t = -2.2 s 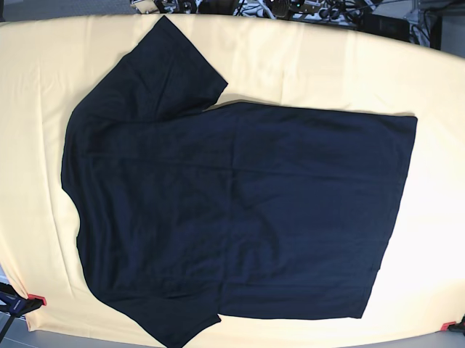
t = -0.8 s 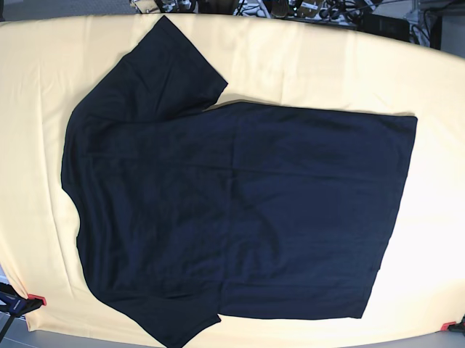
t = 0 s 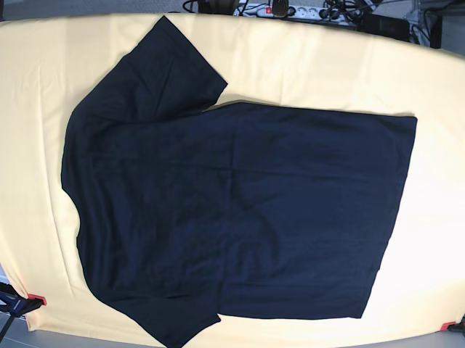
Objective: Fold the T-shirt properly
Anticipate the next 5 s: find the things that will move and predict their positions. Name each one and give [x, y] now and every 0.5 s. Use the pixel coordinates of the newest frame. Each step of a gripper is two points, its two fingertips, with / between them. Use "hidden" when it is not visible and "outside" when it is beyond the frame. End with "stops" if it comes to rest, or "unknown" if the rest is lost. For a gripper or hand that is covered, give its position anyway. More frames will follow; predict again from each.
robot's left gripper: outside outside outside [334, 45]/[334, 45] [369, 109]/[369, 109] [389, 135]/[385, 112] [369, 144]/[370, 122] [372, 145]/[372, 143] [372, 146]/[372, 144] stops
robot's right gripper: outside outside outside [96, 29]/[95, 30] [106, 93]/[104, 93] [112, 91]/[110, 91] [111, 89]/[110, 89] [111, 89]/[110, 90] [119, 100]/[103, 112] [114, 109]/[94, 123] [99, 118]/[97, 119]

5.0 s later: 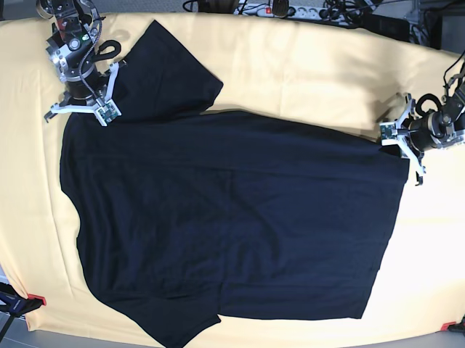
dark navy T-shirt: [219, 204] [211, 195] [203, 179] [201, 162] [206, 145] [203, 147] [204, 157] [208, 175] stops
robot's left gripper: [372, 148]/[372, 146] [369, 145]/[369, 143] [364, 112]/[364, 110] [366, 88]/[367, 87] [372, 44]/[373, 43] [361, 69]/[362, 67] [348, 131]/[348, 129] [350, 166]/[350, 165] [349, 165]/[349, 163] [358, 180]/[348, 148] [356, 179]/[346, 147]
robot's right gripper: [100, 118]/[99, 119] [81, 115]/[80, 116] [65, 88]/[63, 89] [64, 61]/[63, 62] [67, 52]/[66, 54] [57, 57]/[55, 59] [80, 117]/[78, 118] [78, 155]/[77, 157] [76, 158]/[74, 159] [113, 126]/[92, 149] [141, 76]/[122, 100]

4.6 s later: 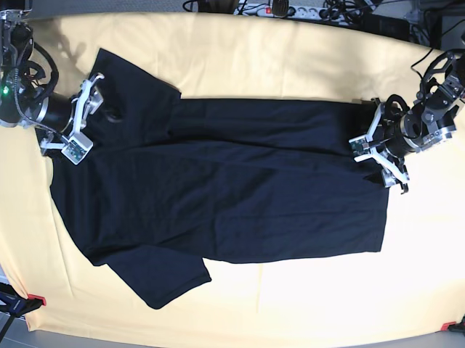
robot's right gripper: [123, 120]/[103, 144] [142, 71]/[122, 95] [139, 73]/[122, 90] [129, 82]/[128, 83] [142, 63]/[125, 81] [148, 67]/[147, 68] [139, 83]/[138, 84] [128, 116]/[127, 117] [126, 166]/[125, 167] [128, 202]/[127, 203] [121, 226]/[120, 227]

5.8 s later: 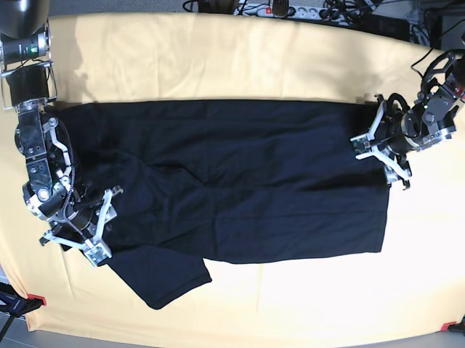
robot's left gripper: [361, 174]/[351, 142] [331, 101]/[331, 101] [345, 100]/[348, 75] [354, 113]/[356, 87] [367, 131]/[367, 105] [372, 151]/[370, 127] [367, 154]/[365, 130] [367, 147]/[366, 146] [369, 151]/[369, 150] stops
robot's right gripper: [114, 229]/[92, 243] [110, 184]/[107, 187] [52, 140]/[49, 144] [27, 182]/[16, 192] [35, 142]/[24, 150] [38, 144]/[27, 151] [39, 144]/[28, 151] [41, 143]/[30, 152] [63, 110]/[50, 120] [74, 102]/[50, 128] [59, 110]/[38, 139]

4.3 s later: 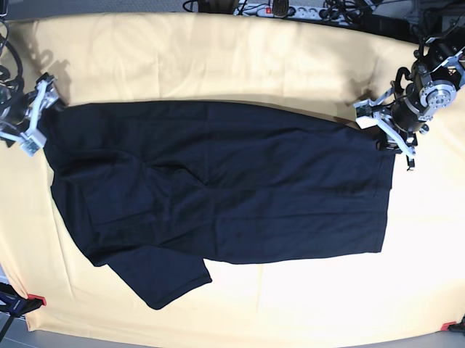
dark navy T-shirt: [206, 186] [206, 186] [206, 186] [206, 186] [202, 186] [199, 172] [203, 154] [198, 136] [196, 128] [195, 120] [193, 114]
robot's left gripper: [369, 151]/[369, 150] [369, 151]/[369, 150] [369, 151]/[369, 150] [363, 151]/[363, 149] [362, 154]/[362, 153] [359, 115]/[359, 113] [363, 81]/[363, 80] [361, 71]/[361, 70] [357, 59]/[357, 58] [358, 47]/[359, 46] [357, 61]/[363, 33]
robot's right gripper: [66, 111]/[40, 133] [68, 103]/[48, 134] [65, 113]/[44, 143] [69, 115]/[51, 139] [45, 127]/[42, 130] [41, 109]/[38, 112] [37, 89]/[35, 92] [37, 51]/[35, 54] [31, 35]/[29, 37] [31, 34]/[29, 36] [43, 25]/[29, 40]

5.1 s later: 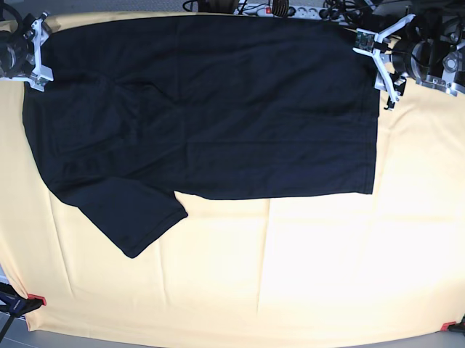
robot's left gripper: [357, 61]/[363, 33] [357, 61]/[363, 33] [366, 128]/[362, 101] [371, 177]/[355, 155] [414, 213]/[387, 208] [412, 209]/[394, 213] [366, 200]/[350, 201] [337, 185]/[324, 186] [335, 187]/[334, 187] [338, 211]/[337, 211] [342, 205]/[342, 205]
robot's right gripper: [48, 27]/[34, 43] [19, 86]/[2, 103] [17, 130]/outside outside outside outside outside outside outside [18, 218]/[2, 214] [45, 211]/[35, 204]

